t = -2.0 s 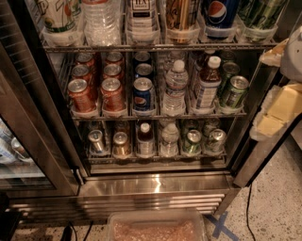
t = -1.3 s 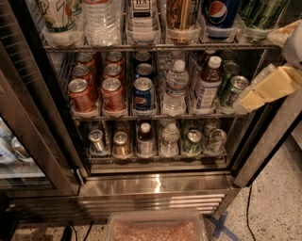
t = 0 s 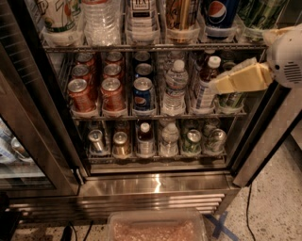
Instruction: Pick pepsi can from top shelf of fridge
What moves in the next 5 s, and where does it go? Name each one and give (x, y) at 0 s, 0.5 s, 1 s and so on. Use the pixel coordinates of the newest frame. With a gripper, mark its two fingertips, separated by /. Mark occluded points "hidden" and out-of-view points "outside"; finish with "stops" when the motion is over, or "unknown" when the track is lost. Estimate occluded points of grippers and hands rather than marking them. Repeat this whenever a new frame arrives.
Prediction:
robot gripper with yellow fingers: (212, 87)/(265, 35) (208, 79)/(267, 28) (204, 71)/(270, 22) (200, 64)/(273, 16) (211, 51)/(274, 18) (225, 39)/(276, 18) (223, 33)/(276, 14) (216, 29)/(270, 10) (209, 28)/(261, 9) (202, 26)/(253, 9) (199, 24)/(250, 8)

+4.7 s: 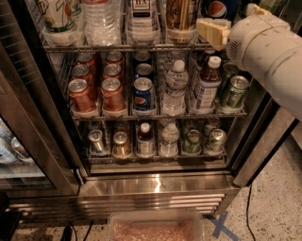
blue Pepsi can: (220, 16) (220, 16) (220, 16) (220, 16) (220, 16) (220, 16) (221, 15) (221, 15) (220, 15) (220, 12) (221, 5)
robot gripper with yellow fingers: (199, 25)/(250, 8) (200, 23)/(249, 7) (203, 20)/(249, 5) (205, 16)/(249, 3) (206, 13)/(249, 1) (205, 15)/(247, 2) (206, 15)/(244, 4) (206, 14)/(242, 4) (204, 13)/(241, 3) (205, 10)/(241, 2) (207, 1)/(242, 0)

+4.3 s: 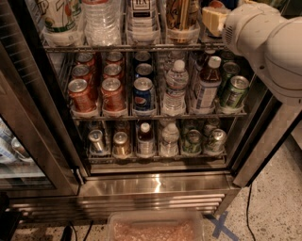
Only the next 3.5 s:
blue Pepsi can: (220, 15) (221, 7) (228, 4) (244, 10) (252, 34) (248, 52) (241, 58) (221, 70)
dark blue patterned can: hidden hidden hidden (217, 9) (220, 13) (223, 15) stops
robot gripper with yellow fingers: (204, 13)/(241, 3) (206, 4)/(242, 1) (212, 0)/(249, 0) (226, 8)/(264, 3) (232, 37)/(271, 26) (226, 58)/(267, 48) (219, 64)/(260, 52) (200, 77)/(240, 63)

